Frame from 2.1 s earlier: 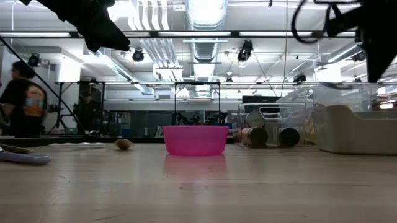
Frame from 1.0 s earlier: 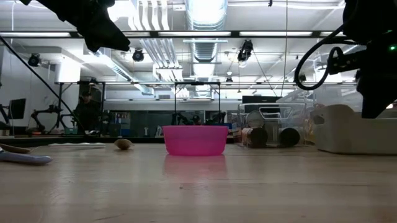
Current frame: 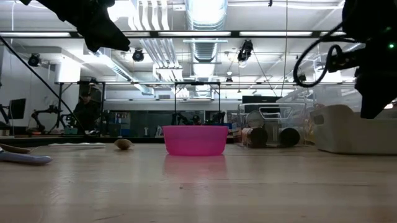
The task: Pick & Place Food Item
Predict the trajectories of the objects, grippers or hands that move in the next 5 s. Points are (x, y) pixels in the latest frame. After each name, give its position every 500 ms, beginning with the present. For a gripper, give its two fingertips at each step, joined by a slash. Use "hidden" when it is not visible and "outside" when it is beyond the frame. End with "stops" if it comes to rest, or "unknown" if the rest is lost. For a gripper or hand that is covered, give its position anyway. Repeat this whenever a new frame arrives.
robot's left gripper: (129, 50)/(129, 45) (129, 50)/(129, 45) (129, 50)/(129, 45) (129, 50)/(129, 45) (129, 50)/(129, 45) (129, 50)/(129, 45) (129, 50)/(129, 45) (135, 41)/(137, 32) (139, 50)/(144, 40) (140, 74)/(149, 68) (132, 92)/(142, 89)
robot's right gripper: (364, 123)/(365, 120) (323, 79)/(325, 79) (269, 32)/(269, 36) (272, 29)/(271, 35) (274, 33)/(272, 38) stops

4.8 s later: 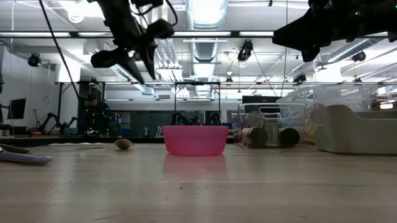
metal spoon: (125, 144) (125, 144) (125, 144) (125, 144) (125, 144) (126, 144) (127, 144) (128, 144) (130, 144) (131, 144) (135, 141)
robot's left gripper: (144, 84)/(154, 79) (126, 98)/(137, 95) (134, 99)/(145, 96) (129, 122)/(141, 120) (122, 131)/(137, 130) (121, 139)/(138, 140) (122, 145)/(131, 146) (128, 146)/(137, 146) (131, 146)/(137, 146) (134, 146)/(134, 146) (137, 145)/(137, 145)

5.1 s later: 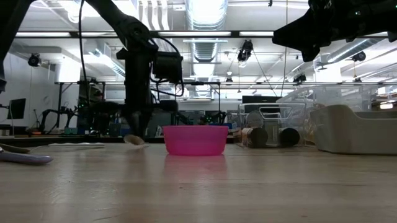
metal spoon: (136, 141) (158, 114) (190, 96) (221, 78) (259, 77) (287, 101) (288, 108) (298, 90) (307, 87) (305, 120) (308, 142)
robot's left gripper: (138, 143)/(138, 143) (162, 118)/(162, 118) (195, 83)/(196, 83) (228, 78)/(228, 78) (265, 75)/(265, 75) (290, 111)/(290, 111) (285, 118)/(285, 118) (296, 97)/(296, 97) (300, 87)/(300, 87) (292, 119)/(293, 119) (287, 140)/(294, 133)

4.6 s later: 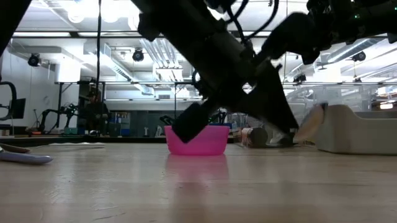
metal spoon: (305, 128) (309, 146) (313, 160) stops
robot's left gripper: (292, 129)/(292, 129) (285, 142)/(294, 133) (279, 146)/(297, 130) (275, 102)/(291, 86) (236, 78)/(247, 70) (232, 57)/(238, 52) stops
robot's right gripper: (272, 41)/(271, 46) (272, 41)/(271, 46) (272, 41)/(271, 46) (273, 41)/(271, 46) (272, 41)/(271, 46) (272, 41)/(271, 46) (272, 41)/(271, 46) (272, 37)/(271, 45) (278, 43)/(278, 52) (286, 15)/(286, 16) (292, 42)/(292, 42)

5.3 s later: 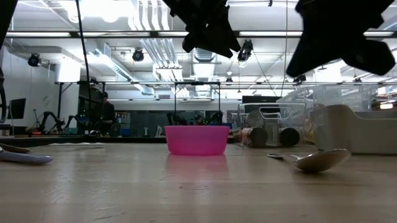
metal spoon: (313, 160) (313, 160) (313, 160) (318, 160) (330, 161) (351, 161) (364, 161) (365, 161) (366, 162) (365, 162) (361, 162)
robot's right gripper: (289, 74)/(289, 74) (289, 127)/(290, 127) (281, 134)/(297, 141) (277, 154)/(302, 161) (321, 159)/(347, 159) (314, 145)/(343, 148) (319, 154)/(352, 158) (320, 157)/(352, 160) (335, 160)/(344, 160) (335, 160)/(341, 160) (331, 138)/(336, 138)

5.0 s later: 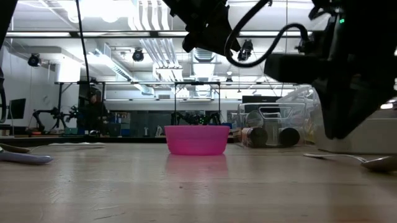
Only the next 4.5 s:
robot's right gripper: (331, 138)/(336, 138) (325, 131)/(330, 132) (324, 135)/(330, 136) (319, 139)/(337, 141) (322, 153)/(342, 155) (325, 161)/(339, 163) (331, 165)/(344, 167) (335, 165)/(348, 166) (334, 165)/(348, 166) (337, 164)/(340, 164)

